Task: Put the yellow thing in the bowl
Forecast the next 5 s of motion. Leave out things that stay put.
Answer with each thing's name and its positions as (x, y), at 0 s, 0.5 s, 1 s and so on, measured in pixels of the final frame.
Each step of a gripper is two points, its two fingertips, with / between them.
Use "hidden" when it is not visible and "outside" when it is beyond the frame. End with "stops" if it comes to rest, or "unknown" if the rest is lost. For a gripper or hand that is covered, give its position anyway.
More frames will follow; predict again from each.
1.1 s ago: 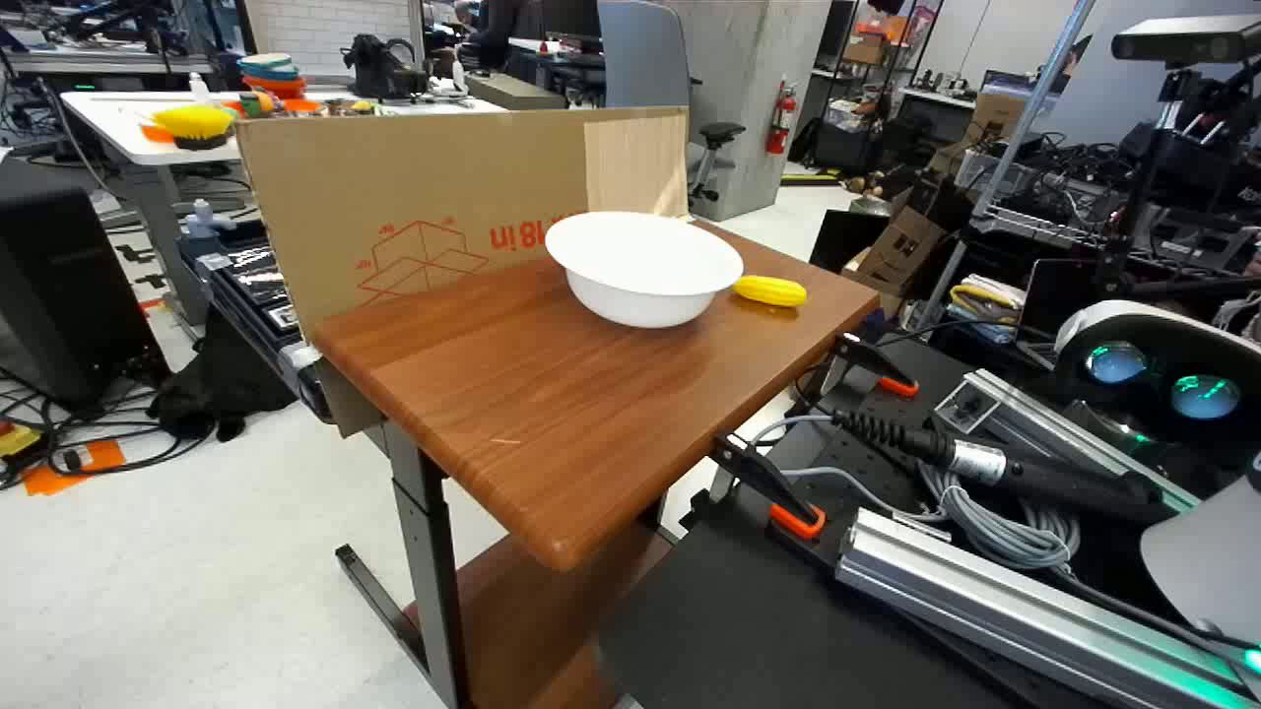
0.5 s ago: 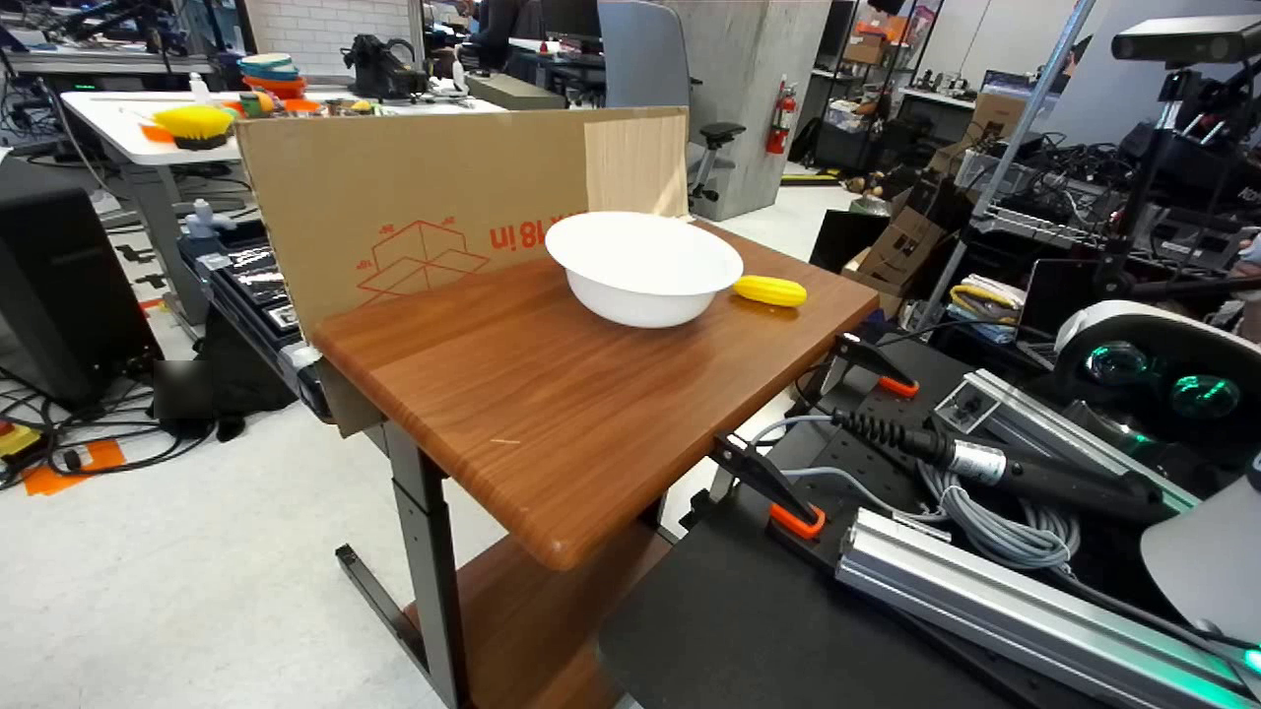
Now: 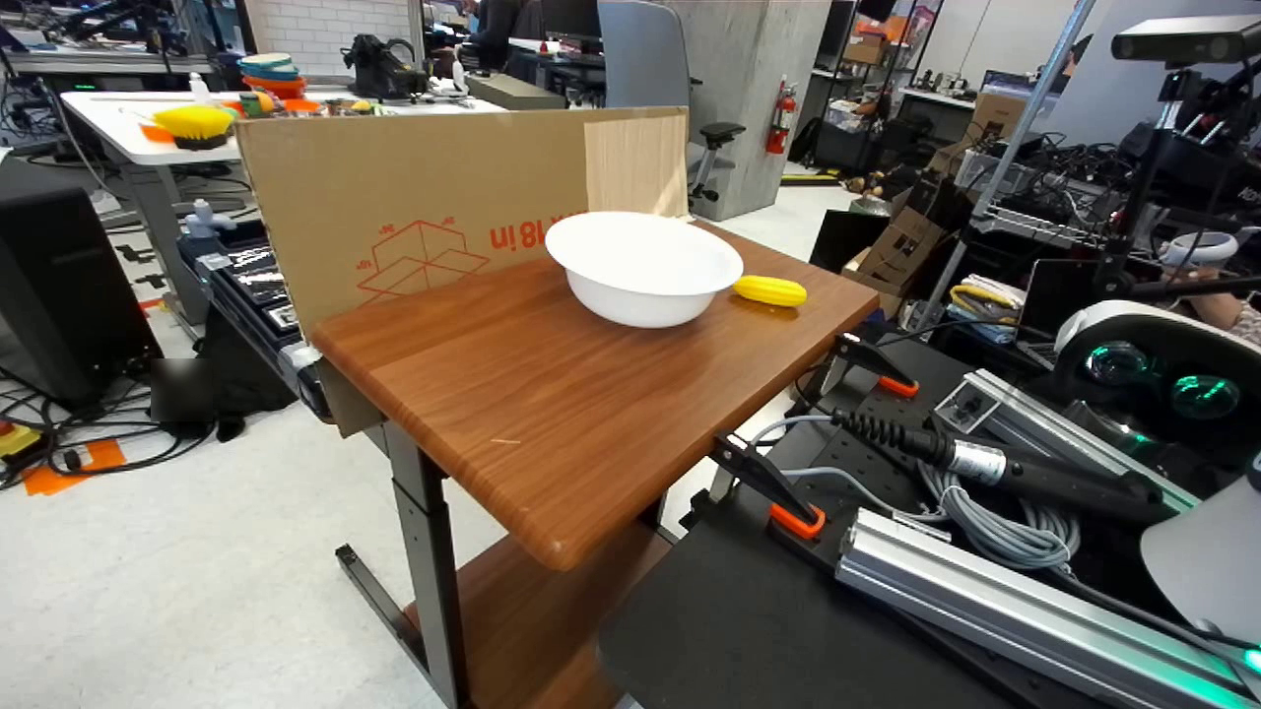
gripper: (870, 15)/outside (872, 63)/(815, 55) (856, 108)/(805, 111) (837, 117)/(810, 124) (841, 146)/(847, 154) (822, 134)/(819, 145) (819, 176)/(832, 194) (781, 189)/(781, 204) (777, 225)/(773, 243) (780, 243)/(776, 261) (773, 259)/(766, 278)

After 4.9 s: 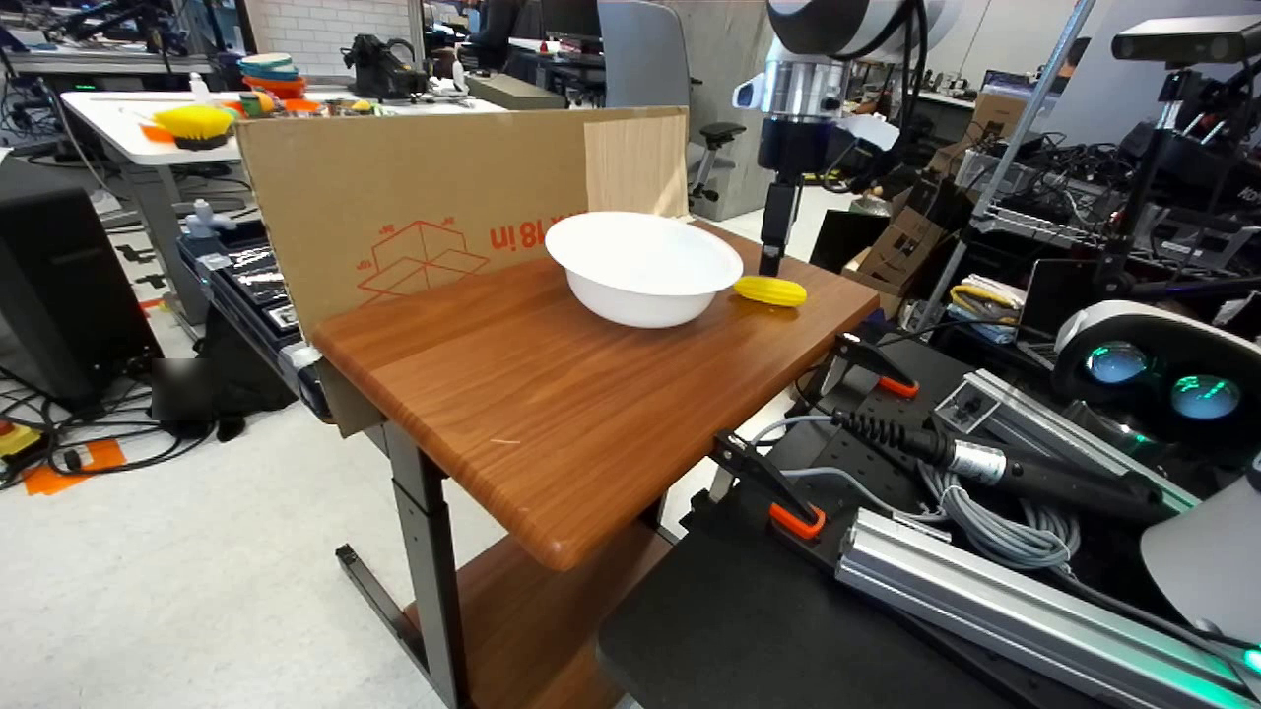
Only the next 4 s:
yellow toy corn cob: (770, 291) (770, 291) (772, 286) (762, 269) (734, 189) (712, 149) (699, 158) (673, 211) (646, 264)
gripper: (774, 256)/(768, 274) (778, 267)/(771, 289) (777, 278)/(773, 294) (769, 281)/(766, 289) (734, 189)/(730, 195) (716, 145)/(712, 149) (703, 164)/(700, 167) (677, 224)/(672, 227) (666, 229)/(656, 235)

